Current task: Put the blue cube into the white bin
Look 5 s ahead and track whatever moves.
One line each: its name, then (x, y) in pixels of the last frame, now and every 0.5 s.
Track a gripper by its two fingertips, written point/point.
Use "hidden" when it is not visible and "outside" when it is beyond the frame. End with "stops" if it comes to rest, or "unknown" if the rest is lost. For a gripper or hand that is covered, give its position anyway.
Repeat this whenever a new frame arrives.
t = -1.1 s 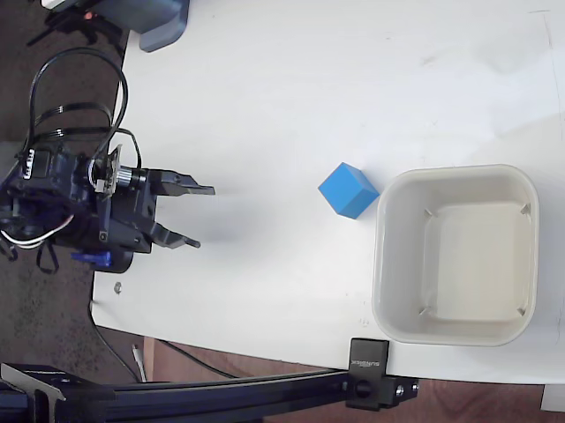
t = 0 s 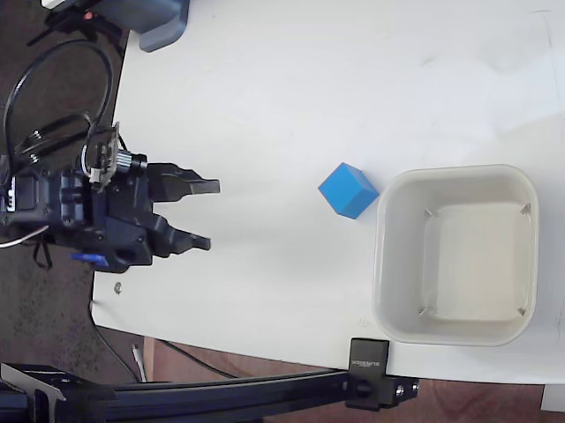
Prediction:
blue cube: (349, 190) (349, 190) (349, 190) (349, 190) (348, 190) (348, 189) (348, 189) (348, 189) (347, 189) (342, 191) (333, 202)
black robot gripper: (219, 186)/(210, 244) (256, 177)/(261, 232) (294, 169)/(312, 220) (325, 161)/(353, 208) (330, 157)/(357, 204) (333, 157)/(359, 203) (338, 158)/(363, 205) (340, 160)/(364, 207) (340, 162)/(363, 205) (337, 165)/(357, 201) (333, 172)/(346, 220)

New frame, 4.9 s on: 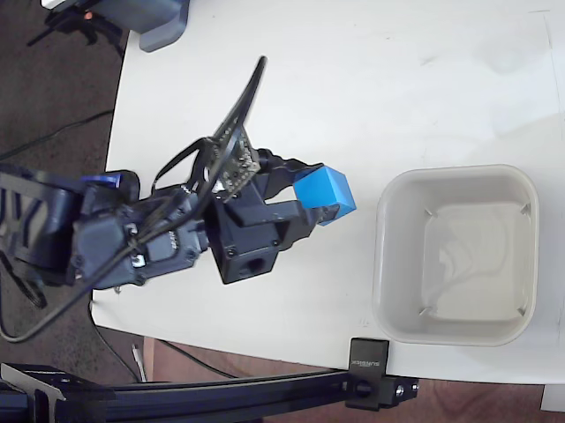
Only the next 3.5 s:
blue cube: (324, 195) (368, 231) (434, 272) (444, 282) stops
black robot gripper: (323, 167)/(339, 210) (374, 196)/(372, 260) (407, 227)/(395, 296) (300, 205)/(278, 275) (209, 184)/(191, 239) (214, 185)/(197, 238) stops

